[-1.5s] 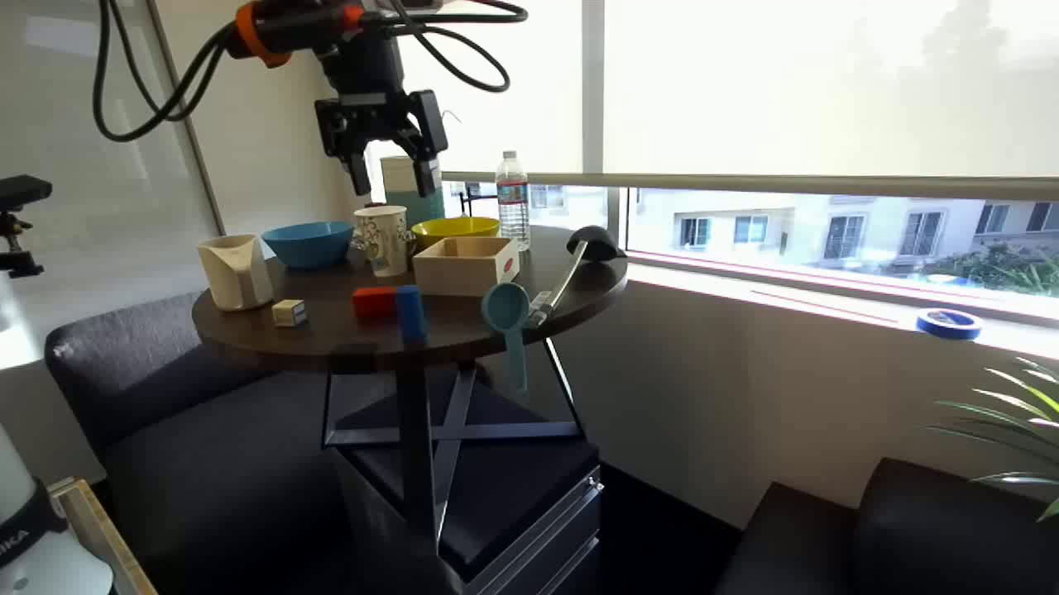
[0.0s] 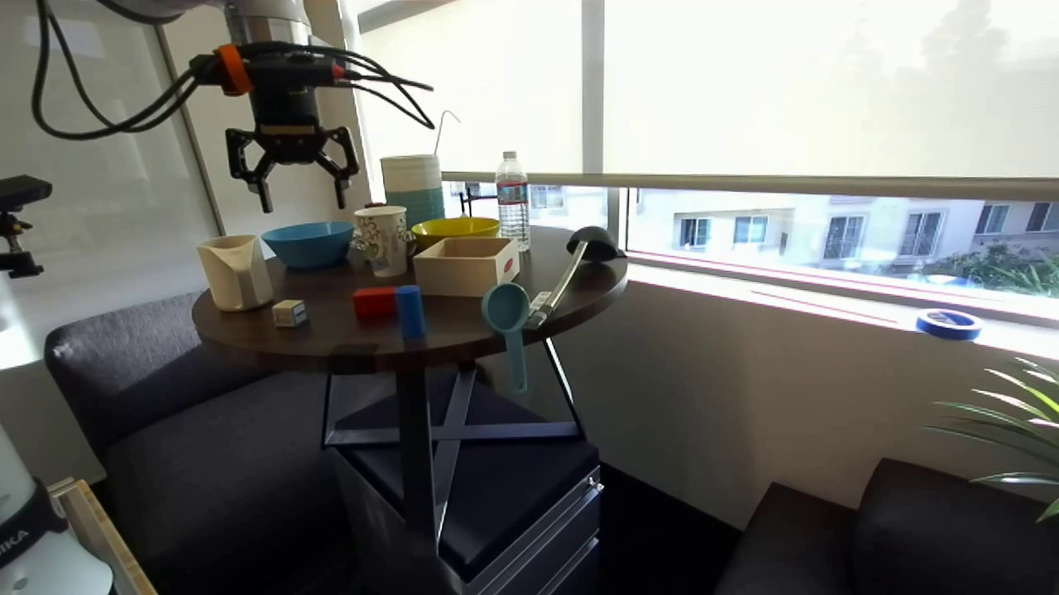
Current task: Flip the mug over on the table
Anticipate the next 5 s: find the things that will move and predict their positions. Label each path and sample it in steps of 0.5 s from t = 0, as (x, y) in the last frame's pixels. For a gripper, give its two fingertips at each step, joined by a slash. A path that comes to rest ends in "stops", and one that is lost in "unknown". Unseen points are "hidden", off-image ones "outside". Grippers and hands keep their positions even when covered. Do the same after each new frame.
cream mug: (237, 273) (237, 273) (237, 273) (237, 273) (237, 273) (236, 273) (236, 272) (247, 263) (257, 255) (272, 252) (289, 252)
gripper: (342, 207)/(275, 211) (327, 213)/(260, 217) (305, 211)/(238, 210) (294, 229)/(231, 233) (276, 244)/(214, 247) (263, 253)/(217, 255) (254, 246)/(240, 246) (264, 235)/(260, 235) (286, 233)/(282, 233) (308, 243)/(305, 242) (326, 241)/(323, 240)

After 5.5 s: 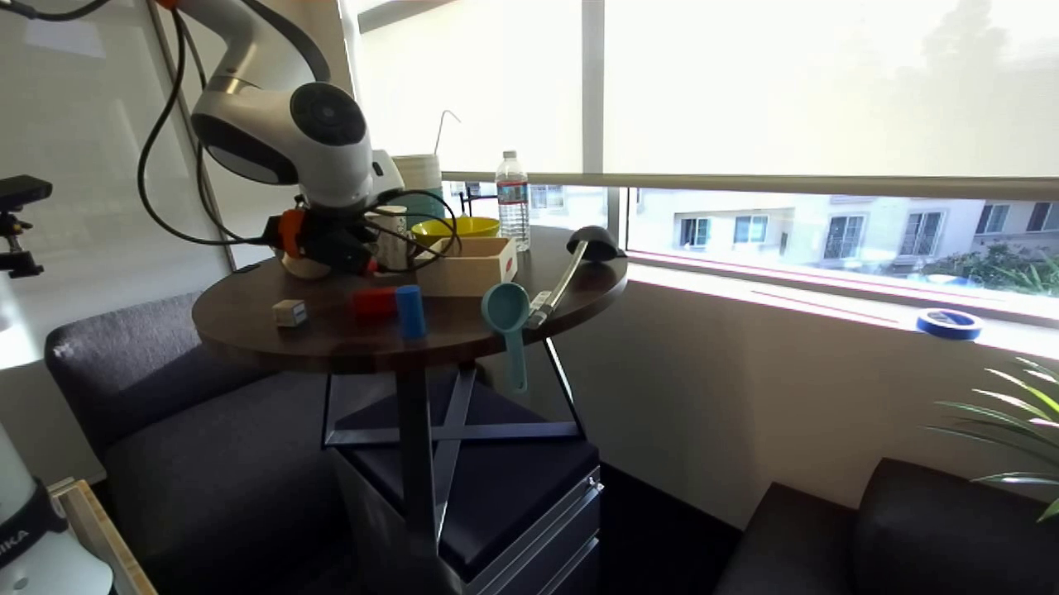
gripper: (341, 244)/(337, 243) (354, 260)/(329, 251) (359, 269)/(311, 251) (357, 264)/(303, 258) (328, 239)/(270, 247) (303, 235)/(249, 251) (302, 236)/(253, 255) (310, 245)/(264, 263) (315, 250)/(275, 265) (315, 239)/(273, 253) (323, 222)/(276, 229)

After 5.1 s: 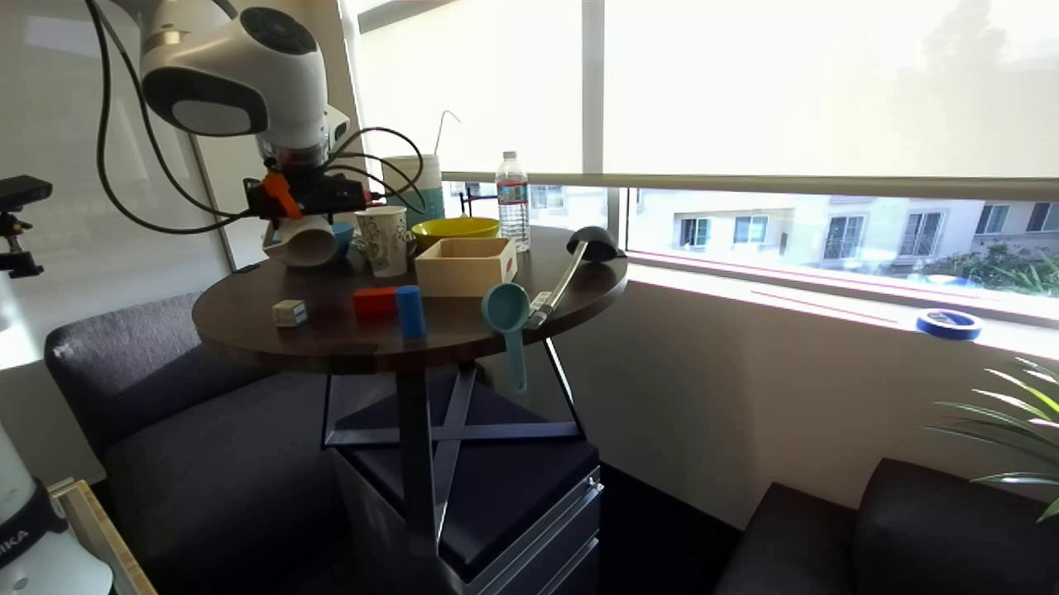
gripper: (326, 222)/(278, 227) (330, 232)/(281, 230) (339, 232)/(290, 225) (327, 239)/(278, 232) (316, 245)/(267, 239) (320, 245)/(266, 239) (324, 244)/(276, 239) (328, 244)/(281, 239) (333, 248)/(279, 242) (329, 246)/(287, 242) (342, 258)/(291, 255)

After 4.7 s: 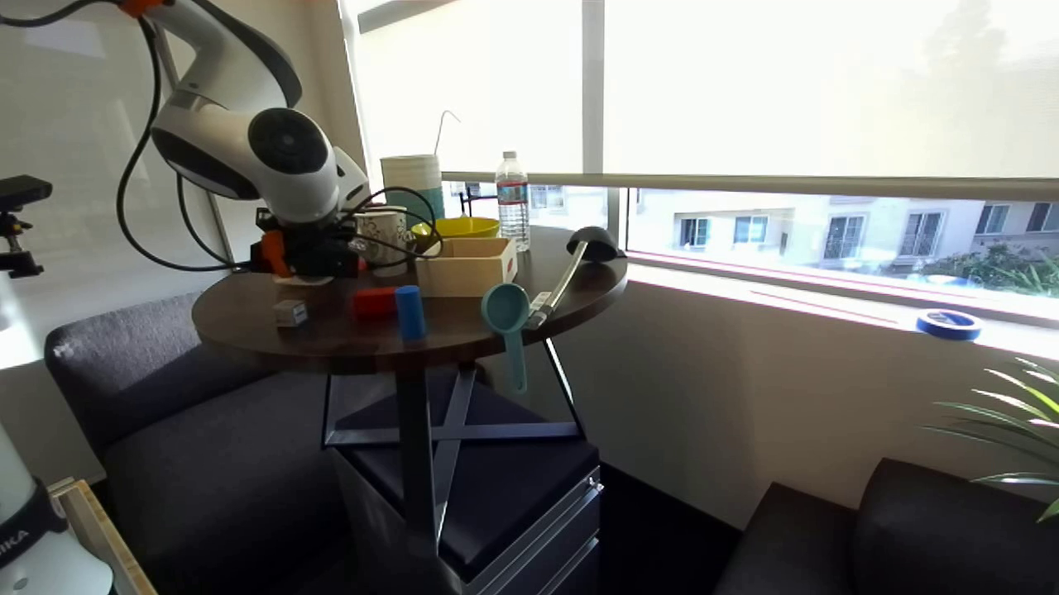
cream mug: (306, 255) (309, 261) (311, 263) (311, 264) (311, 264) (311, 264) (308, 257) (304, 250) (298, 243) stops
gripper: (329, 244)/(292, 240) (344, 266)/(289, 264) (336, 264)/(278, 267) (305, 234)/(247, 245) (310, 226)/(258, 241) (329, 233)/(281, 249) (333, 248)/(290, 261) (338, 245)/(294, 256) (321, 225)/(273, 229) (310, 224)/(260, 225) (318, 229)/(269, 229)

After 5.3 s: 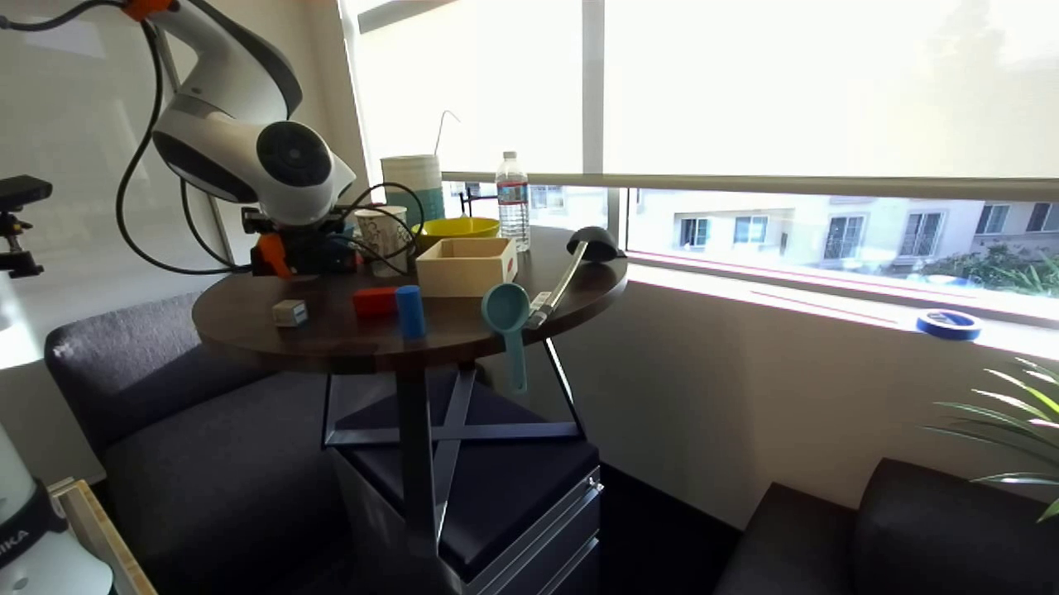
gripper: (317, 236)/(268, 235) (314, 236)/(265, 234) (318, 234)/(264, 233) (321, 239)/(269, 239) (320, 240)/(272, 239) (321, 243)/(272, 241) (324, 248)/(269, 246) (332, 259)/(276, 258) (328, 247)/(270, 247) (297, 213)/(234, 216) (266, 181)/(200, 184)

